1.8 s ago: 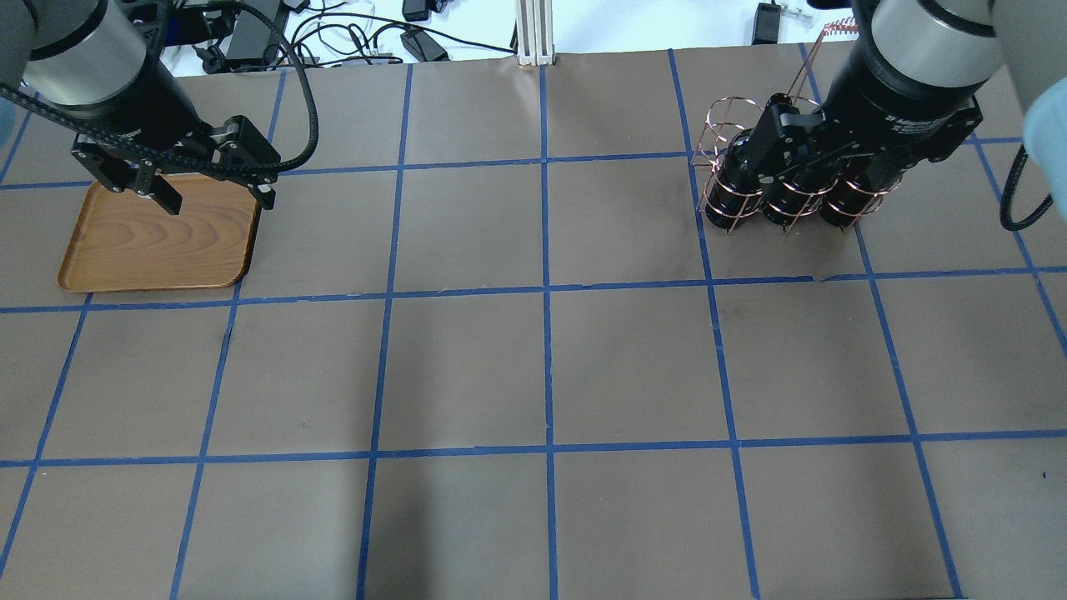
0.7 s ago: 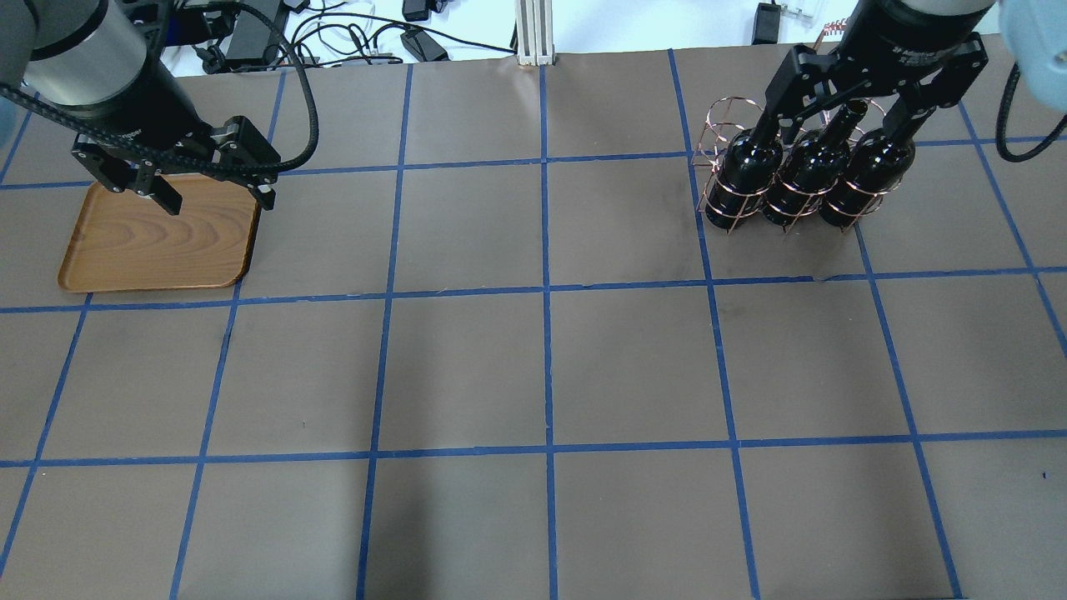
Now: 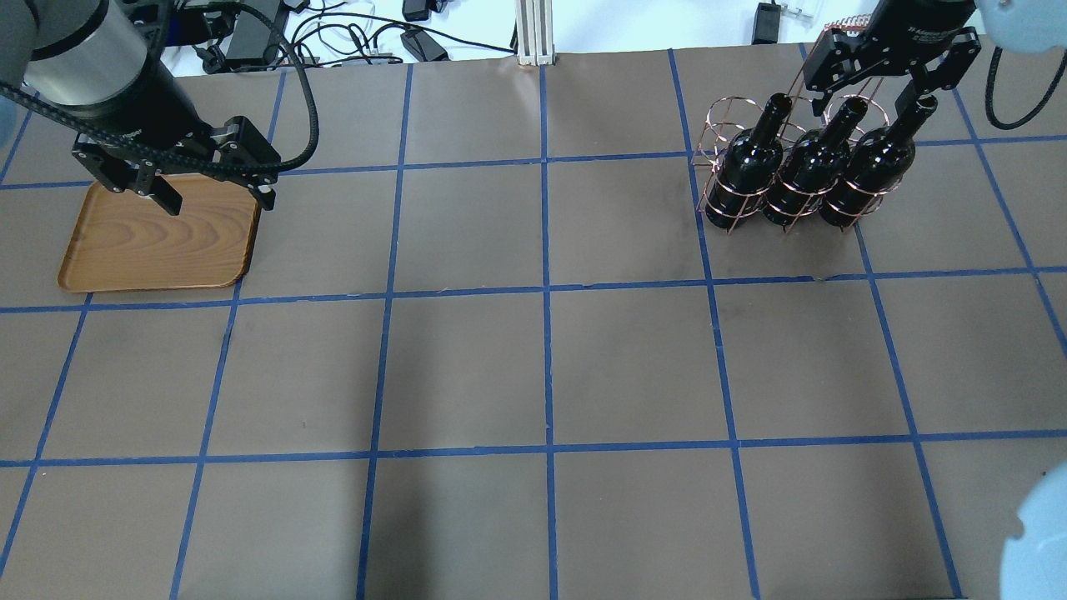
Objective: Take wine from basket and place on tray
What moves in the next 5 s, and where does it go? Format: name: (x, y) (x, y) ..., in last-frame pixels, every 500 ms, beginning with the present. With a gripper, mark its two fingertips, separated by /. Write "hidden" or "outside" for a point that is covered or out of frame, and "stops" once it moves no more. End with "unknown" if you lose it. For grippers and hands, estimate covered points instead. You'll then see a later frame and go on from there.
dark wine bottle: (812, 167) (812, 167) (812, 167) (812, 167) (819, 156) (844, 122) (852, 159) (714, 237) (578, 285) (483, 324) hidden
robot's left gripper: (181, 206)/(267, 201) (181, 206)/(267, 201) (181, 206)/(267, 201) (181, 206)/(267, 201) (181, 206)/(267, 201) (181, 206)/(267, 201) (181, 206)/(267, 201) (179, 206)/(266, 201) (175, 205)/(261, 199) (156, 201)/(242, 196) (149, 202)/(235, 198)
robot's right gripper: (824, 107)/(903, 107) (816, 120)/(891, 118) (810, 127)/(877, 125) (816, 129)/(865, 128) (832, 121)/(856, 120) (873, 67)/(903, 66) (881, 100)/(914, 100) (721, 189)/(751, 193) (559, 248)/(585, 255) (468, 301)/(493, 309) (434, 314)/(458, 323)

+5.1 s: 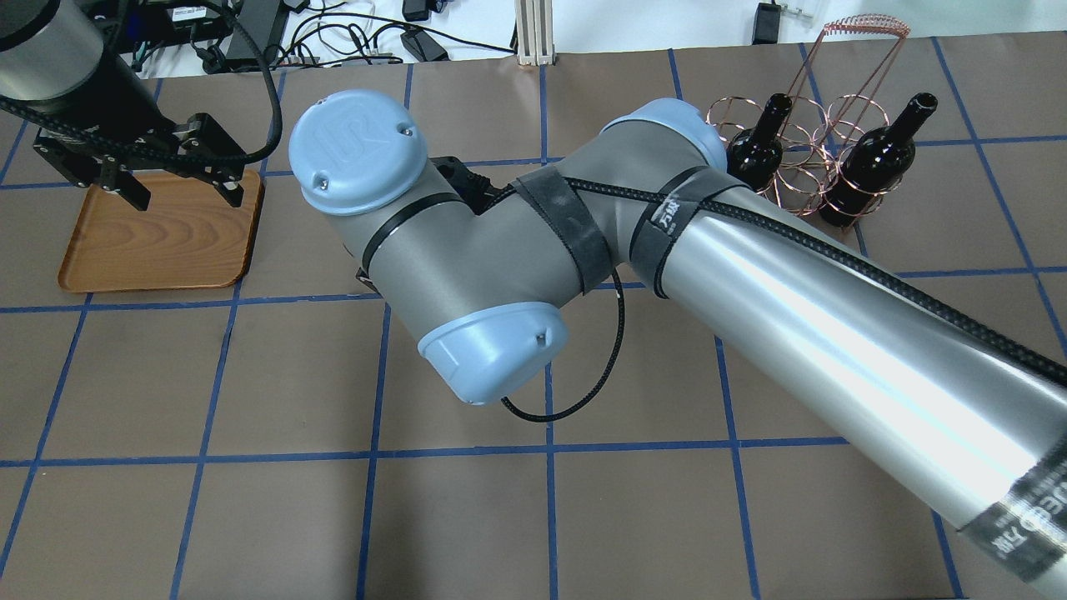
robot's left gripper: (149, 202)/(235, 198) (147, 204)/(234, 200) (153, 212)/(240, 209) (153, 216)/(239, 212) (160, 212)/(246, 207) (240, 217)/(328, 216) (334, 250)/(419, 253) (371, 296)/(451, 300) (383, 315)/(452, 318) (393, 311)/(454, 314) (405, 315)/(447, 317)
robot's right gripper: (431, 313)/(455, 322) (427, 318)/(451, 326) (418, 316)/(460, 330) (409, 285)/(485, 309) (528, 226)/(618, 239) (683, 201)/(783, 192) (784, 211)/(889, 198) (788, 205)/(893, 194) (783, 172)/(889, 167) (779, 167)/(885, 164) (769, 174)/(872, 170)

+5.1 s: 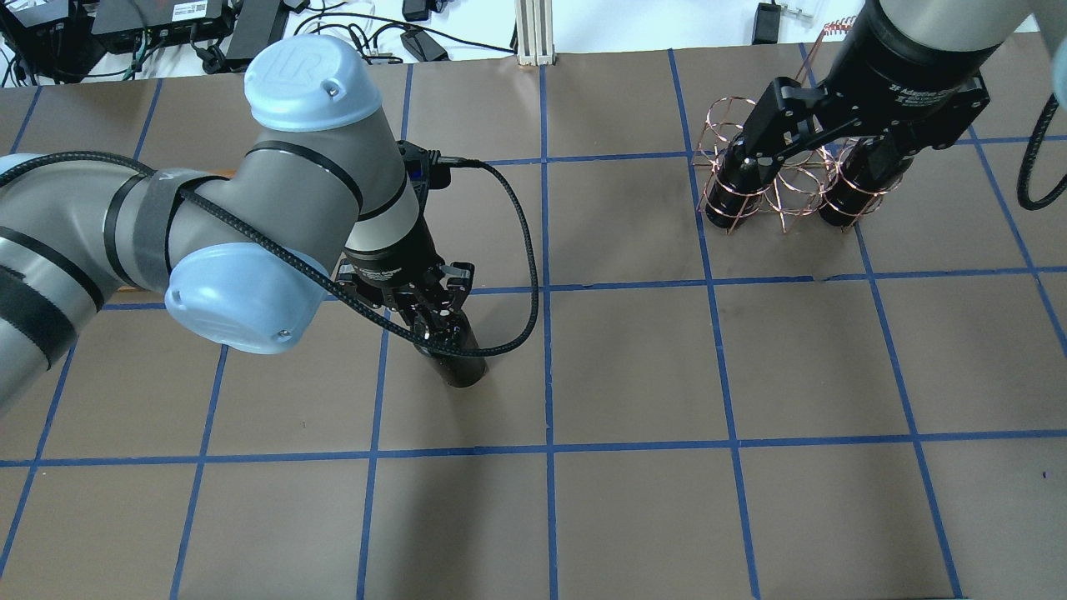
dark wine bottle: (447, 338) (442, 327) (412, 276) (333, 235) (228, 205) (138, 188) (109, 187) (107, 193) (115, 191) stops
robot's left gripper: (409, 316)/(443, 317) (413, 310)/(439, 311) (378, 251)/(405, 253) (287, 199)/(314, 200) (154, 158)/(180, 159) (57, 142)/(81, 144) (21, 148)/(44, 150) (28, 155)/(49, 158) (40, 157)/(61, 160) (26, 147)/(67, 151) (13, 120)/(86, 124)

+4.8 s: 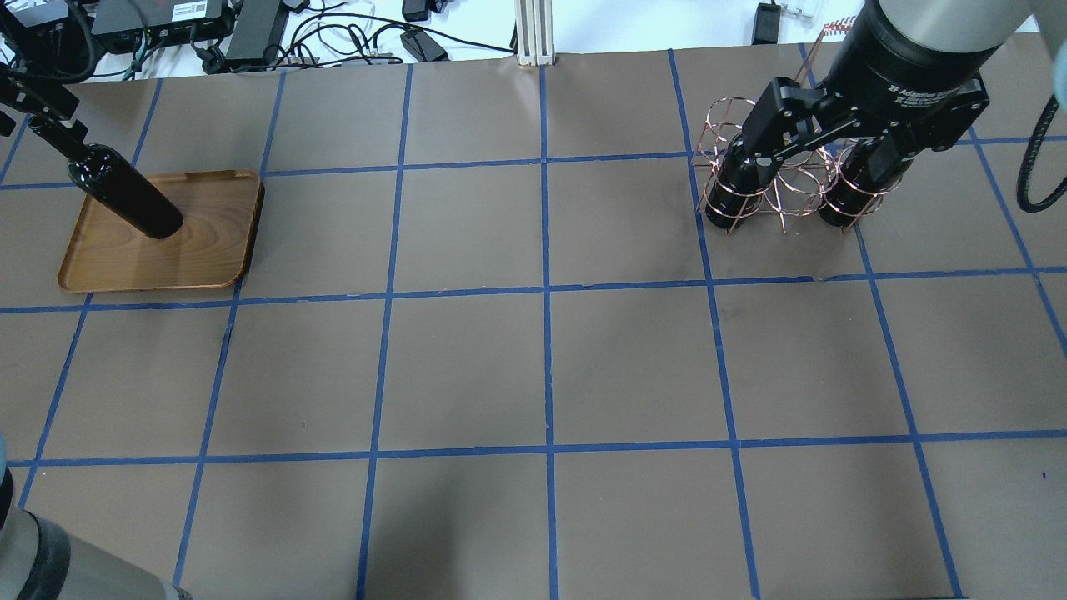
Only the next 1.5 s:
robot's left gripper: (9, 127)/(77, 133) (58, 119)/(139, 118) (163, 151)/(253, 143) (206, 181)/(297, 170)

